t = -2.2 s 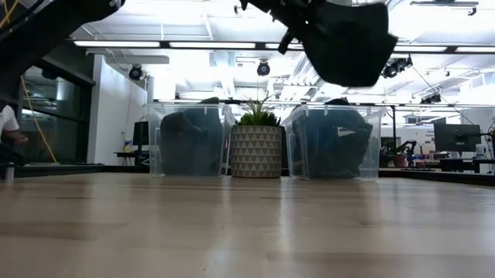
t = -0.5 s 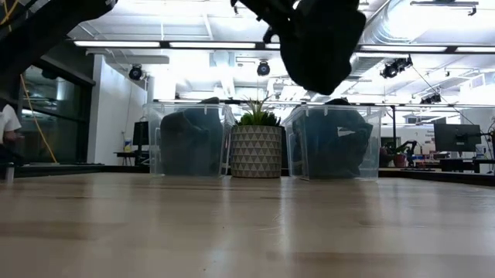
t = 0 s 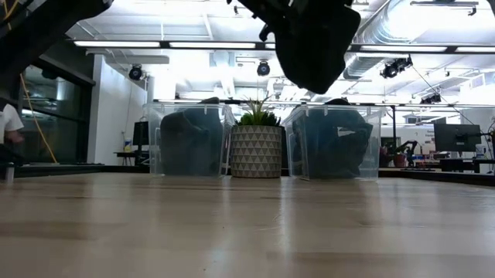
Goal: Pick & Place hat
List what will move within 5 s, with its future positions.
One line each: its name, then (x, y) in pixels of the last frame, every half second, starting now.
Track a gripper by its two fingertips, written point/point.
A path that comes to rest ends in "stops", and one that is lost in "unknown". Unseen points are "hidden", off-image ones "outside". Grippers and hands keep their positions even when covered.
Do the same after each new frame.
dark baseball cap: (316, 41) (313, 39) (312, 39) (313, 41) (315, 44) (315, 43) (313, 50) (320, 73) (343, 98) (339, 116) (338, 124)
robot's left gripper: (308, 40)/(308, 40) (307, 35)/(307, 35) (307, 35)/(307, 35) (305, 35)/(310, 32) (265, 32)/(270, 28) (252, 41)/(256, 33) (251, 42)/(254, 34) (247, 42)/(251, 34) (248, 39)/(251, 30) (249, 38)/(253, 29) (254, 33)/(258, 23)
robot's right gripper: (320, 23)/(319, 32) (321, 31)/(321, 34) (321, 32)/(321, 33) (322, 34)/(322, 34) (325, 35)/(325, 36) (329, 33)/(329, 33) (319, 37)/(319, 37) (333, 63)/(333, 64) (349, 90)/(349, 91) (344, 111)/(343, 111) (332, 129)/(332, 129)

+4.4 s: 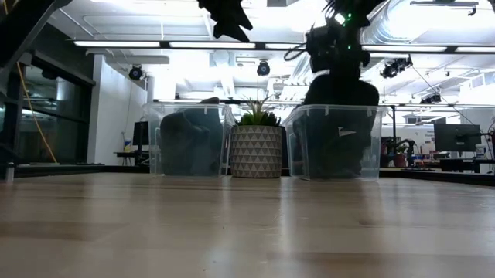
dark baseball cap: (340, 115) (338, 122) (337, 129) (336, 135) stops
robot's left gripper: (248, 39)/(252, 30) (254, 33)/(258, 23) (254, 33)/(258, 23) (254, 33)/(258, 23) (245, 28)/(248, 17) (233, 28)/(235, 16) (206, 26)/(207, 10) (179, 46)/(181, 29) (162, 66)/(163, 47) (155, 71)/(155, 53) (153, 71)/(154, 53)
robot's right gripper: (342, 105)/(341, 106) (335, 125)/(334, 125) (336, 136)/(334, 136) (337, 110)/(332, 110) (331, 56)/(330, 61) (351, 33)/(351, 45) (368, 11)/(368, 27) (365, 22)/(364, 41) (372, 19)/(368, 40) (393, 24)/(392, 45) (391, 23)/(388, 45)

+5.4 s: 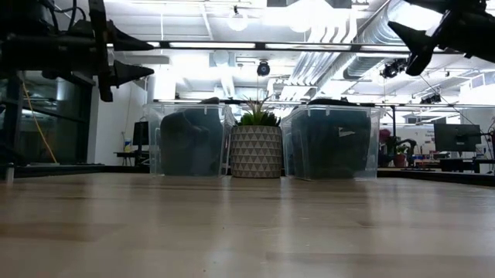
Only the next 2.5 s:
robot's left gripper: (153, 69)/(154, 51) (151, 67)/(153, 51) (151, 70)/(154, 55) (151, 75)/(154, 60) (151, 75)/(154, 60) (151, 87)/(155, 74)
robot's right gripper: outside/(389, 22) (388, 25)/(379, 46) (382, 67)/(376, 83) (380, 74)/(375, 85) stops

